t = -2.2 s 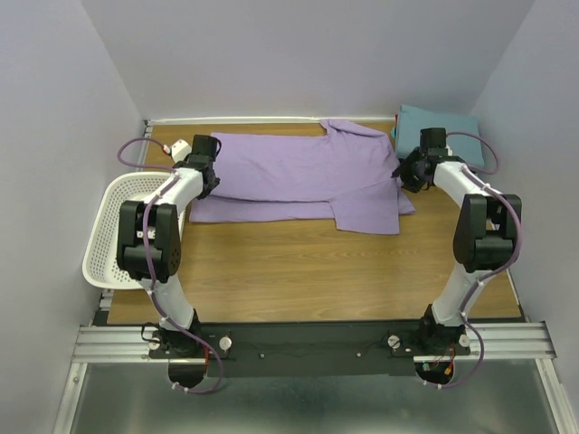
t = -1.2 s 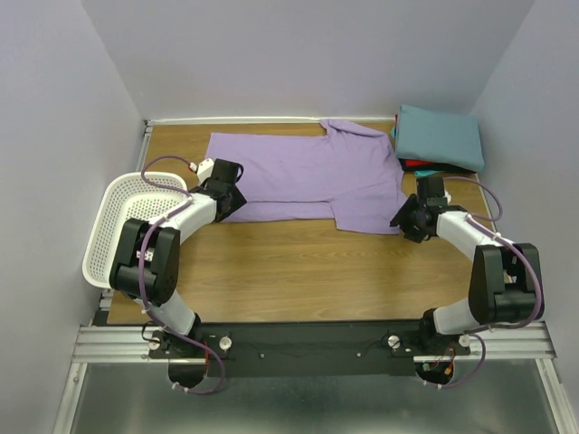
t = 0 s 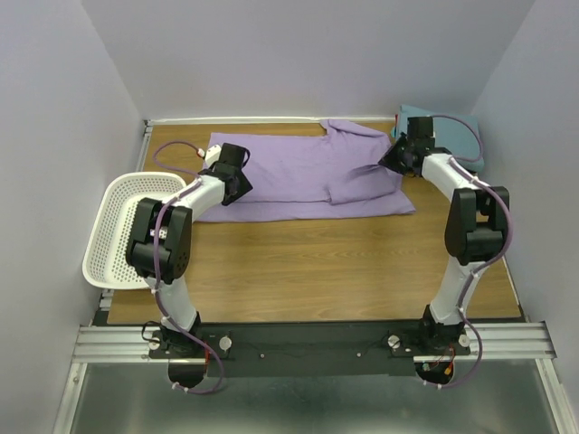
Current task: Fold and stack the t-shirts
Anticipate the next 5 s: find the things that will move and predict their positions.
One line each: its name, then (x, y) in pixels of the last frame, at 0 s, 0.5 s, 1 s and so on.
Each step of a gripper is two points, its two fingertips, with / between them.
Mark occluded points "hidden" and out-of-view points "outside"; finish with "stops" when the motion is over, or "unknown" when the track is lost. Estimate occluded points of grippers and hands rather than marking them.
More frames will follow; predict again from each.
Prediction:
purple t-shirt: (306, 174) (306, 174) (306, 174) (306, 174) (306, 174) (306, 175) (310, 187) (316, 205) (318, 212) stops
robot's left gripper: (233, 197)/(244, 190) (227, 195)/(238, 187) (224, 194)/(235, 186) (224, 196)/(234, 188) (223, 207)/(233, 199) (223, 207)/(233, 199) (225, 216)/(234, 208) (232, 244)/(242, 235) (232, 234)/(243, 226) (239, 175)/(254, 171) (242, 177)/(258, 175)
robot's right gripper: (380, 163)/(380, 163) (372, 146)/(372, 146) (368, 132)/(368, 132) (365, 136)/(367, 138) (370, 163)/(384, 173) (374, 190)/(388, 201) (386, 210)/(399, 222) (397, 238)/(411, 252) (397, 233)/(413, 246) (353, 196)/(366, 200) (342, 197)/(348, 198)

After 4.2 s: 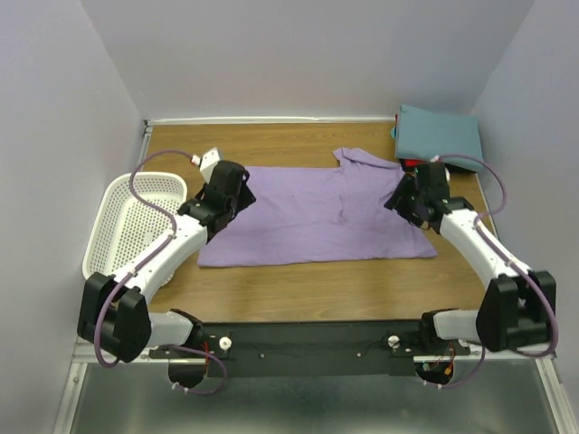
robot's left gripper: (238, 199)/(250, 192) (239, 173)/(255, 171) (244, 179)/(260, 178) (245, 180)/(260, 179) (245, 180)/(261, 179) (246, 181)/(261, 180) (247, 189)/(262, 187) (243, 201)/(258, 198) (219, 228)/(232, 221) (208, 232)/(220, 224) (208, 233)/(216, 227)
robot's right gripper: (386, 205)/(402, 215) (345, 197)/(353, 198) (340, 194)/(346, 194) (341, 196)/(347, 197) (344, 198)/(344, 198) (344, 193)/(344, 193) (342, 192)/(342, 192) (337, 192)/(337, 192) (334, 189)/(347, 190) (342, 210)/(355, 212) (349, 234)/(362, 236)

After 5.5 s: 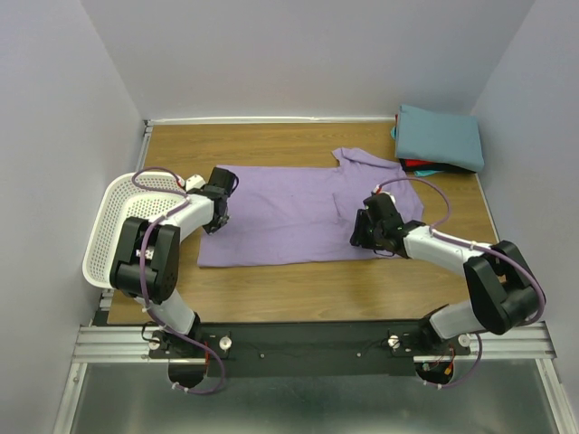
robot's left gripper: (213, 228)/(213, 228) (205, 230)/(211, 225) (199, 233)/(205, 229) (203, 231)/(204, 230) (203, 225)/(203, 225) (204, 222)/(204, 222) stops
robot's right gripper: (351, 240)/(364, 242) (352, 240)/(364, 243) (351, 240)/(364, 242) (351, 240)/(364, 242) (351, 240)/(364, 242) (351, 240)/(364, 242) (347, 222)/(359, 225) (340, 213)/(351, 214) (340, 215)/(349, 215) (347, 215)/(347, 215) (351, 210)/(351, 210)

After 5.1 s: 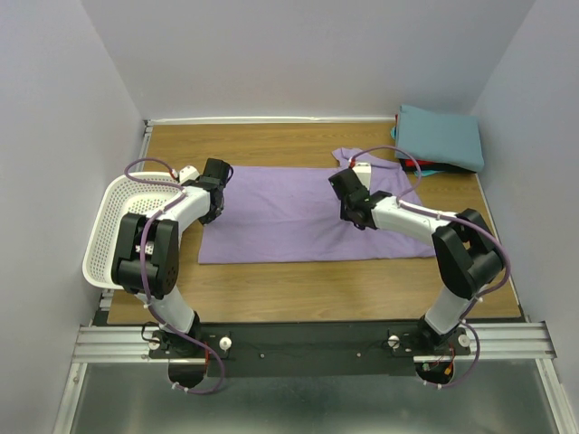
purple t-shirt: (318, 212) (318, 212) (318, 212) (318, 212) (317, 212) (314, 223) (316, 236) stops
robot's left gripper: (205, 219)/(205, 219) (207, 217)/(207, 217) (218, 192)/(227, 187) (259, 219)/(268, 216) (260, 236)/(268, 232) (260, 246)/(268, 242) (258, 253)/(267, 248) (254, 253)/(263, 249) (253, 256)/(262, 252) (241, 211)/(251, 206) (217, 177)/(224, 172)
robot's right gripper: (352, 211)/(352, 211) (351, 213)/(357, 213) (339, 203)/(367, 206) (349, 234)/(377, 238) (345, 239)/(371, 245) (340, 250)/(363, 259) (349, 262)/(372, 277) (362, 250)/(387, 265) (364, 260)/(388, 275) (359, 219)/(385, 231) (350, 195)/(375, 205)

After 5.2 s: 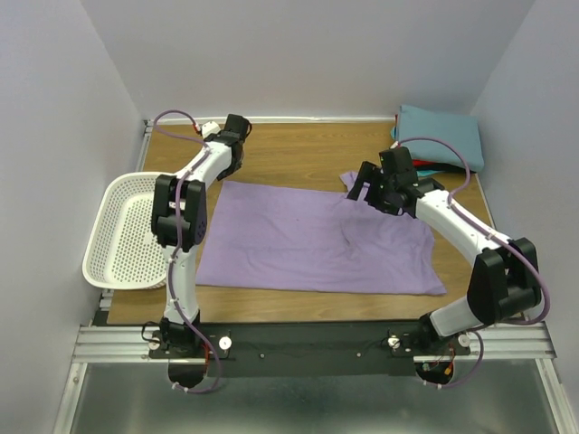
robot's left gripper: (217, 177)/(224, 172) (220, 183)/(226, 179) (223, 182)/(223, 182) (210, 182)/(210, 182) stops
robot's right gripper: (350, 196)/(375, 206) (350, 200)/(375, 210) (351, 201)/(376, 211) (357, 174)/(381, 184) (350, 164)/(369, 168) (349, 169)/(366, 173) (354, 166)/(369, 171) (356, 163)/(363, 165) (354, 164)/(359, 166) (355, 167)/(355, 167) (367, 156)/(367, 156)

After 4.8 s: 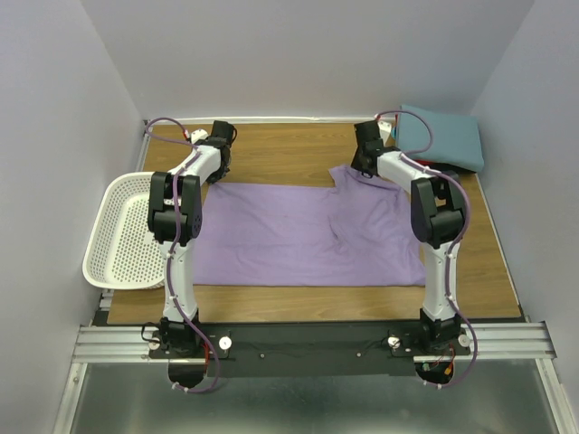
purple t-shirt: (311, 233) (310, 229) (309, 231) (308, 236) (307, 240) (307, 243) stops
robot's left gripper: (209, 182)/(209, 182) (207, 180)/(207, 180) (206, 178)/(206, 178) (206, 188)/(206, 188) (204, 201)/(204, 201) (201, 210)/(201, 210) (199, 216)/(199, 216) (198, 223)/(199, 221) (197, 212)/(203, 207) (224, 224)/(229, 220) (225, 219)/(231, 215)
robot's right gripper: (360, 166)/(360, 166) (383, 148)/(383, 148) (398, 167)/(398, 167) (403, 188)/(403, 188) (406, 206)/(406, 206) (405, 219)/(405, 219) (403, 227)/(403, 227) (395, 235)/(402, 239) (384, 230)/(399, 238) (382, 236)/(396, 243) (368, 234)/(381, 240)

